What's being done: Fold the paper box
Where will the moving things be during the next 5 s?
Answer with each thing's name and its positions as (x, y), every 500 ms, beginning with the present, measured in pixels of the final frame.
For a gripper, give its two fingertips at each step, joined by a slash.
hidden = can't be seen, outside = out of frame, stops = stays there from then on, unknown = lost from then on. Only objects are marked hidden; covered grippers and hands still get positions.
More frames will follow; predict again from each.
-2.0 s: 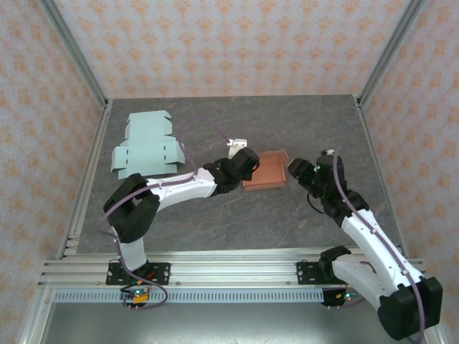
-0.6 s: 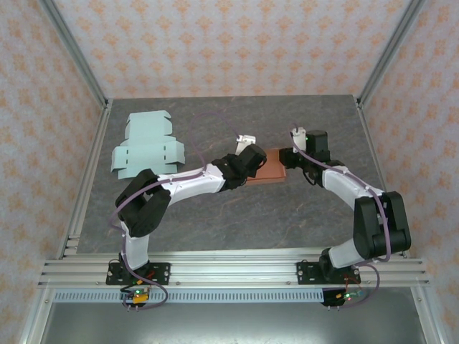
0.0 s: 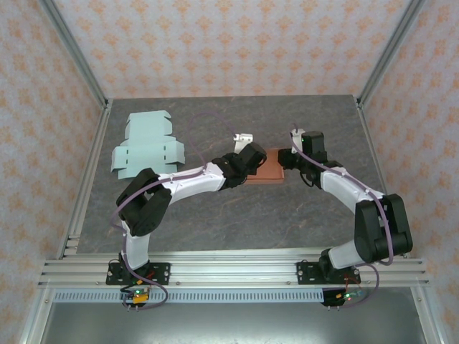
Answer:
orange paper box: (265, 166) (265, 166) (269, 164) (268, 162) (266, 161) (265, 160) (265, 161) (265, 163) (262, 163) (247, 165) (245, 166)
robot's left gripper: (244, 157)/(245, 157) (246, 154)/(247, 154) (247, 169)/(247, 169) (244, 169)/(245, 169) (242, 169)/(246, 169) (235, 169)/(246, 169) (238, 157)/(251, 158) (238, 155)/(247, 155) (240, 152)/(247, 152) (222, 167)/(228, 167) (218, 160)/(226, 159)
robot's right gripper: (280, 155)/(284, 154) (280, 155)/(284, 155) (281, 172)/(285, 173) (285, 167)/(299, 171) (279, 154)/(296, 160) (277, 165)/(294, 169) (276, 169)/(292, 173) (281, 160)/(297, 168) (270, 165)/(279, 172) stops

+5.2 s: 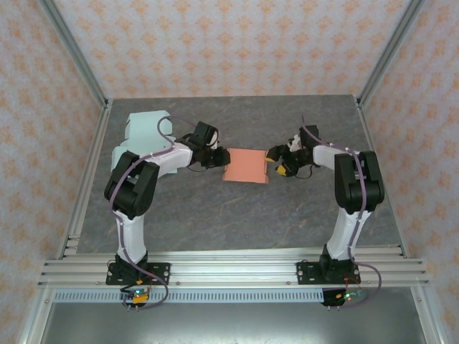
orange paper box: (245, 166) (245, 166) (245, 166) (245, 164) (246, 163) (251, 171) (253, 176) (254, 177) (256, 176) (260, 173) (260, 174)
robot's left gripper: (223, 162)/(228, 161) (225, 163)/(226, 163) (225, 164)/(226, 164) (220, 167)/(227, 164) (216, 141)/(226, 145) (223, 163)/(230, 176) (230, 172)/(234, 185) (229, 174)/(233, 189) (229, 174)/(232, 188) (238, 169)/(240, 183) (241, 172)/(243, 186)
robot's right gripper: (266, 159)/(275, 169) (264, 158)/(272, 168) (259, 163)/(268, 174) (253, 163)/(260, 173) (255, 158)/(261, 169) (258, 167)/(265, 178) (260, 170)/(268, 181) (262, 169)/(269, 180) (265, 172)/(271, 183) (265, 168)/(271, 179) (266, 168)/(272, 179)

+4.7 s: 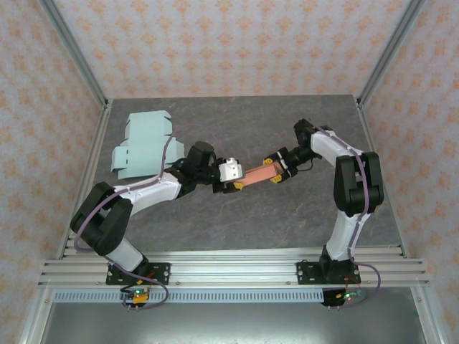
orange paper box: (260, 174) (261, 174) (262, 171) (262, 169) (259, 170) (257, 171) (256, 170) (253, 169) (250, 167) (252, 162) (255, 158)
robot's left gripper: (241, 170)/(243, 184) (242, 175)/(244, 188) (242, 174)/(245, 187) (243, 170)/(246, 180) (241, 169)/(244, 178) (241, 170)/(243, 179) (241, 169)/(243, 178) (239, 164)/(243, 173) (224, 153)/(233, 163) (216, 147)/(226, 152) (225, 138)/(234, 142)
robot's right gripper: (264, 168)/(271, 179) (266, 167)/(272, 179) (266, 168)/(271, 179) (266, 158)/(274, 175) (278, 152)/(288, 163) (276, 159)/(287, 159) (274, 159)/(276, 159) (275, 158)/(276, 158) stops

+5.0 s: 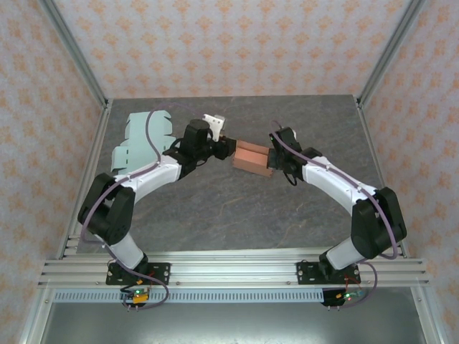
orange paper box: (255, 158) (255, 161) (253, 160) (248, 160) (246, 160) (245, 160) (245, 160) (247, 163) (249, 167) (248, 166) (247, 176)
robot's left gripper: (225, 138)/(235, 141) (228, 141)/(238, 143) (216, 152)/(230, 162) (222, 158)/(232, 172) (228, 153)/(236, 165) (226, 155)/(236, 166) (225, 154)/(236, 165) (227, 153)/(238, 165) (228, 149)/(239, 161) (218, 148)/(231, 158) (220, 157)/(233, 174)
robot's right gripper: (278, 158)/(278, 158) (277, 157)/(277, 157) (277, 157)/(277, 157) (274, 158)/(274, 158) (268, 158)/(268, 158) (267, 160)/(267, 160) (261, 170)/(263, 168) (250, 167)/(264, 158) (244, 174)/(255, 164) (249, 170)/(256, 162) (257, 183)/(257, 173)

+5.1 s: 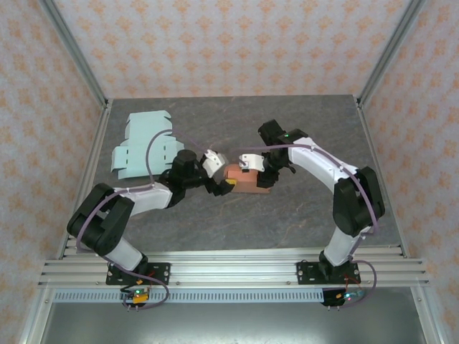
orange paper box: (247, 178) (247, 181) (250, 176) (251, 174) (250, 173) (250, 173) (247, 171) (245, 169) (246, 165) stops
robot's left gripper: (224, 162)/(236, 180) (237, 174)/(241, 188) (238, 173)/(242, 184) (238, 171)/(243, 182) (238, 170)/(243, 181) (237, 169)/(242, 179) (236, 168)/(242, 178) (235, 161)/(243, 172) (215, 139)/(235, 152) (204, 153)/(222, 154) (223, 154)/(233, 158)
robot's right gripper: (258, 184)/(258, 174) (257, 185)/(255, 171) (265, 168)/(273, 154) (270, 162)/(276, 158) (269, 160)/(271, 159) (266, 160)/(266, 160) (263, 159)/(263, 159) (266, 158)/(266, 158) (269, 156)/(269, 156) stops

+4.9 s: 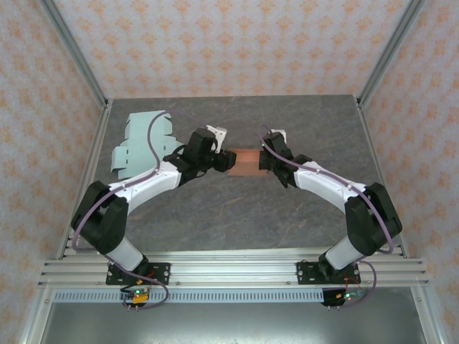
robot's left gripper: (222, 152)/(233, 156) (228, 154)/(229, 155) (230, 152)/(230, 152) (230, 152)/(230, 152) (230, 149)/(230, 149) (233, 148)/(233, 148) (232, 152)/(233, 152) (232, 152)/(232, 152) (228, 152)/(228, 152) stops

